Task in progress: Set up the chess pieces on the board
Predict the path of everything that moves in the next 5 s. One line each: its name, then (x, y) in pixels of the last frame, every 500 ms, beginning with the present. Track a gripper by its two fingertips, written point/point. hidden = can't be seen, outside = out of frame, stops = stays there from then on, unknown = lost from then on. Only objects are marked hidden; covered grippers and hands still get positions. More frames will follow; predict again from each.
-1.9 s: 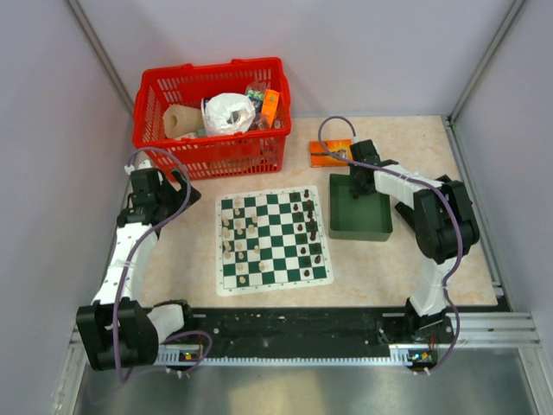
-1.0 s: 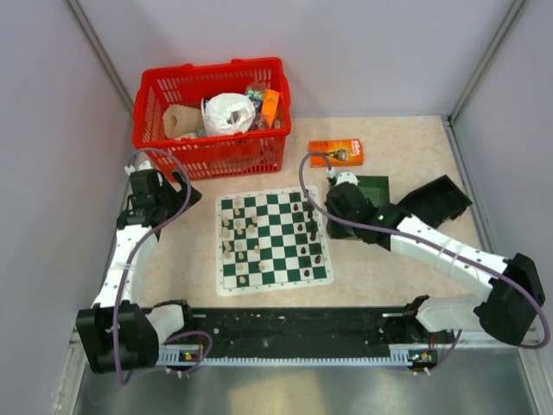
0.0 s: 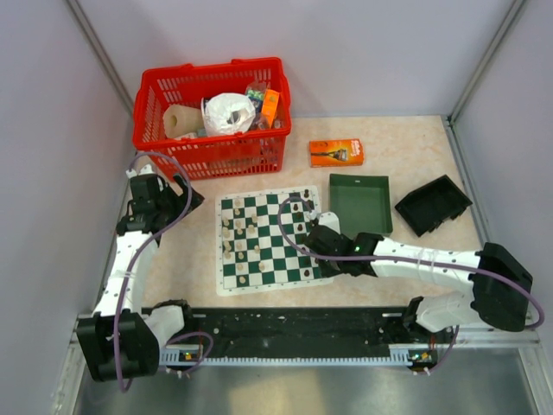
robot's left gripper: (180, 215)/(202, 197) (180, 215)/(202, 197) (180, 216)/(202, 198) (180, 217)/(203, 200) (180, 217)/(203, 199) (181, 217)/(203, 200) (216, 206)/(242, 200) (231, 206)/(257, 206) (226, 198)/(255, 199) (206, 181)/(236, 176) (232, 192)/(259, 197)
robot's right gripper: (322, 268)/(325, 267) (319, 269)/(322, 268) (317, 268)/(320, 267) (317, 269)/(321, 267) (316, 270)/(325, 266) (310, 233)/(322, 230) (328, 199)/(339, 198) (348, 178)/(370, 184) (339, 175)/(366, 183) stops

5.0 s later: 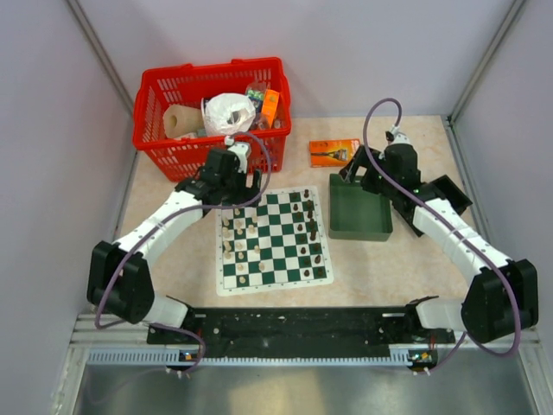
white chess knight: (255, 219) (255, 219) (255, 219) (255, 219) (254, 218) (251, 217) hidden hidden (226, 210) (226, 214) (226, 214)
robot's left gripper: (233, 193)/(260, 198) (243, 210)/(261, 215) (249, 212)/(261, 216) (251, 215)/(260, 217) (252, 216)/(259, 218) (252, 216)/(257, 217) (245, 201)/(250, 203) (228, 196)/(234, 197) (224, 206)/(229, 207) (223, 209)/(228, 210) (225, 212)/(230, 212)
robot's right gripper: (342, 172)/(367, 181) (341, 178)/(361, 185) (339, 179)/(358, 186) (339, 179)/(358, 185) (338, 179)/(358, 186) (338, 180)/(357, 186) (338, 180)/(357, 186) (338, 182)/(357, 188) stops

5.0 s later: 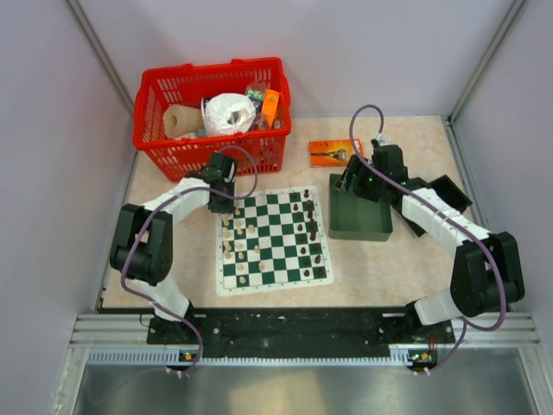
white chess rook: (257, 249) (257, 249) (257, 249) hidden hidden hidden hidden hidden hidden (226, 205) (226, 205)
robot's left gripper: (225, 212)/(230, 212) (219, 211)/(235, 211) (228, 202)/(251, 205) (246, 234)/(266, 240) (249, 243)/(264, 248) (252, 246)/(260, 249) (254, 239)/(258, 241) (227, 203)/(231, 204) stops

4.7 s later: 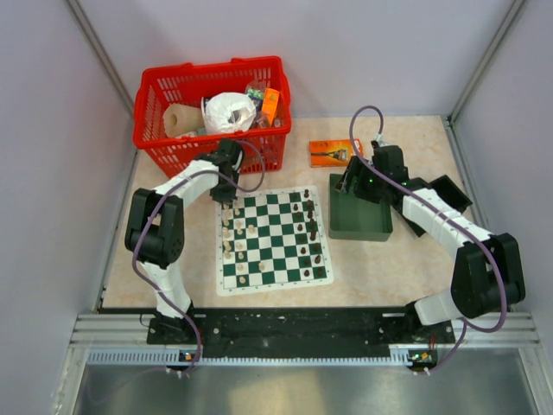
robot's left gripper: (223, 202)/(227, 203) (223, 203)/(227, 203) (223, 203)/(227, 203) (219, 202)/(229, 203) (214, 198)/(231, 199) (221, 188)/(241, 188) (256, 223)/(274, 229) (251, 245)/(269, 250) (243, 219)/(262, 223) stops
robot's right gripper: (337, 187)/(356, 193) (337, 187)/(356, 193) (336, 187)/(356, 193) (336, 188)/(355, 194) (335, 188)/(354, 194) (335, 188)/(355, 194) (335, 189)/(355, 195) (337, 194)/(356, 200) (337, 201)/(356, 207) stops

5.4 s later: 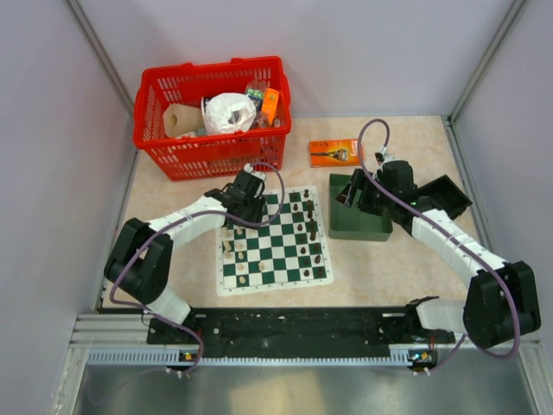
white chess knight: (251, 229) (251, 229) (251, 229) (251, 229) hidden hidden (228, 267) stops
robot's left gripper: (245, 222)/(259, 225) (245, 224)/(256, 226) (247, 224)/(255, 226) (250, 225)/(255, 226) (246, 220)/(252, 221) (228, 256)/(234, 256) (223, 264)/(229, 263) (225, 264)/(231, 264) (225, 264)/(232, 264) (218, 261)/(232, 259) (246, 250)/(262, 251)

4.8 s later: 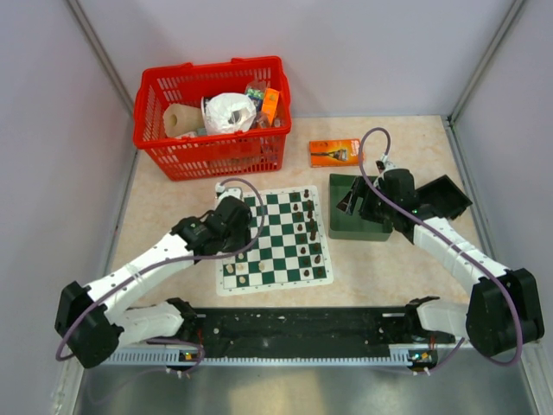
robot's left gripper: (234, 244)/(250, 243) (256, 258)/(271, 260) (255, 260)/(269, 263) (256, 262)/(268, 264) (256, 263)/(265, 265) (259, 264)/(264, 265) (251, 252)/(256, 252) (228, 269)/(233, 268) (225, 278)/(230, 276) stops

